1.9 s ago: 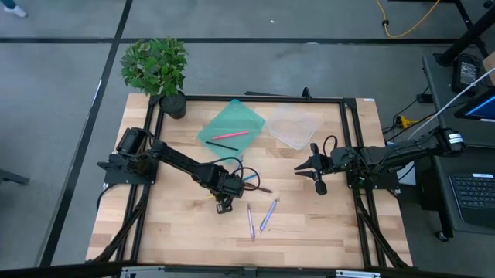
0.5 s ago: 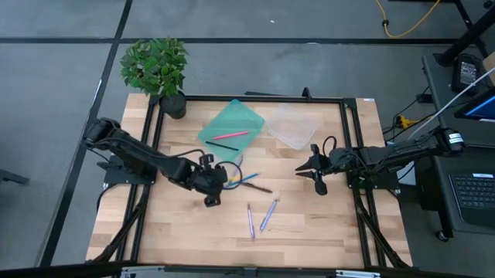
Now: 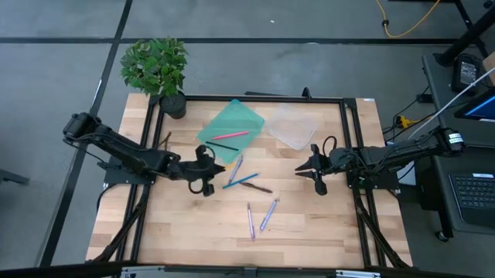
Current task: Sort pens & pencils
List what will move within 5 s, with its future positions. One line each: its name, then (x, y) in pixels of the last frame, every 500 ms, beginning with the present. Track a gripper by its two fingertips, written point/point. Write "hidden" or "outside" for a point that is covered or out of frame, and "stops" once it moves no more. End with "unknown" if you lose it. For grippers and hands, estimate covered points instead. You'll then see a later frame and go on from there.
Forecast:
yellow pencil: (220, 169) (220, 164) (224, 143) (224, 132) (226, 129) (230, 128) (229, 132) (228, 134) (231, 137) (233, 139) (234, 141)
robot's left gripper: (225, 169)/(225, 169) (228, 161)/(228, 162) (227, 140)/(227, 141) (225, 129)/(225, 129) (229, 128)/(229, 129) (229, 128)/(229, 129) (229, 133)/(230, 133) (228, 134)/(228, 135) (230, 133)/(231, 137) (240, 142)/(240, 143) (239, 163)/(239, 164)

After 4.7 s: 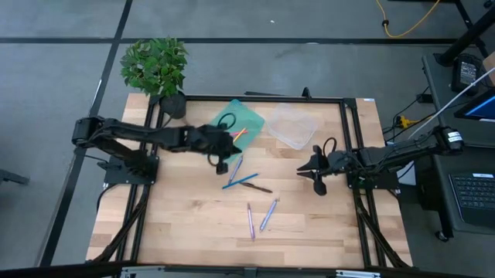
robot's left gripper: (242, 151)/(242, 151) (236, 171)/(235, 173) (228, 181)/(228, 181) (230, 176)/(230, 182) (240, 180)/(240, 186) (241, 181)/(240, 187) (239, 182)/(238, 187) (238, 180)/(237, 185) (240, 177)/(240, 183) (238, 179)/(238, 182) (237, 181)/(237, 181)
robot's right gripper: (297, 174)/(297, 171) (295, 177)/(295, 174) (288, 178)/(287, 174) stops

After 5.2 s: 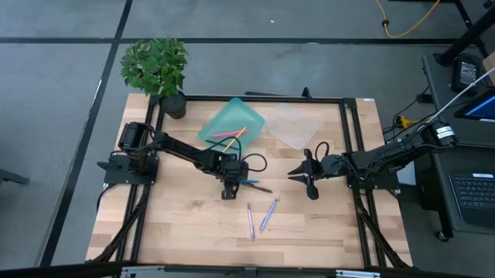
blue pencil: (240, 181) (241, 185) (242, 181) (242, 175) (243, 169) (245, 166) stops
robot's left gripper: (237, 183)/(237, 183) (239, 189)/(239, 189) (241, 188)/(241, 188) (250, 180)/(250, 183) (248, 177)/(248, 181) (250, 177)/(249, 181) (249, 169)/(248, 173) (238, 166)/(238, 166) (230, 164)/(230, 164) (221, 172)/(221, 172) (217, 165)/(217, 165)
robot's right gripper: (288, 178)/(288, 174) (288, 178)/(288, 175) (288, 178)/(288, 175) (288, 178)/(288, 175) (288, 178)/(288, 174) (288, 177)/(287, 173) (288, 177)/(288, 173) (287, 171)/(287, 170) (272, 171)/(272, 169) (264, 171)/(263, 169) (264, 170)/(263, 169)

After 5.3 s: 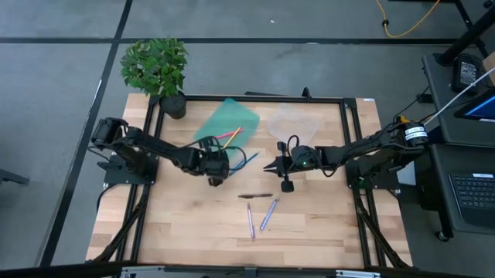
blue pencil: (243, 164) (243, 164) (243, 164) (243, 164) (244, 167) (248, 174) (252, 181) (256, 187) stops
robot's left gripper: (220, 159)/(220, 159) (220, 156)/(220, 156) (228, 171)/(228, 171) (238, 164)/(238, 164) (245, 164)/(245, 164) (247, 161)/(247, 161) (244, 166)/(244, 166) (252, 175)/(252, 175) (254, 180)/(254, 180) (263, 186)/(263, 189) (264, 183)/(265, 189)
robot's right gripper: (264, 171)/(264, 169) (264, 171)/(264, 169) (264, 171)/(264, 169) (264, 171)/(264, 170) (264, 171)/(264, 169) (264, 171)/(264, 169) (264, 172)/(264, 170) (264, 172)/(264, 170) (274, 173)/(274, 171) (286, 176)/(286, 174) (288, 179)/(288, 177)

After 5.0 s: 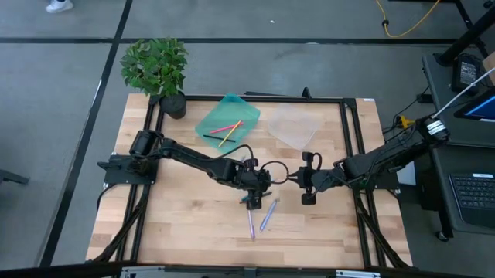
blue pencil: (257, 191) (256, 190) (256, 190) (257, 190) (258, 190) (258, 189) (255, 188) (249, 186) (240, 179) (239, 172) (237, 162)
robot's left gripper: (264, 183)/(265, 189) (262, 185)/(263, 190) (258, 189)/(259, 193) (254, 190)/(256, 195) (254, 192)/(254, 193) (254, 192)/(254, 193) (252, 191)/(252, 192) (251, 186)/(251, 186) (244, 179)/(244, 180) (239, 170)/(239, 171) (238, 161)/(238, 162)

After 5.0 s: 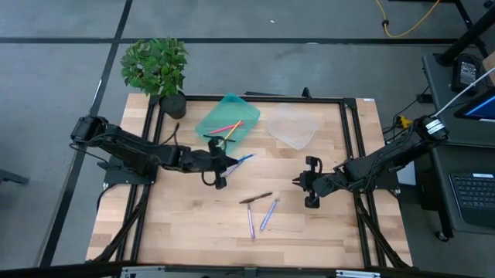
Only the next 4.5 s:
blue pencil: (237, 162) (231, 155) (229, 134) (228, 128) (227, 122) (227, 124) (227, 126) stops
robot's left gripper: (238, 161)/(238, 162) (237, 152)/(237, 153) (232, 133)/(232, 133) (228, 123)/(228, 124) (228, 121)/(228, 122) (229, 126)/(229, 127) (229, 126)/(229, 127) (226, 124)/(227, 126) (231, 123)/(232, 126) (236, 149)/(237, 153)

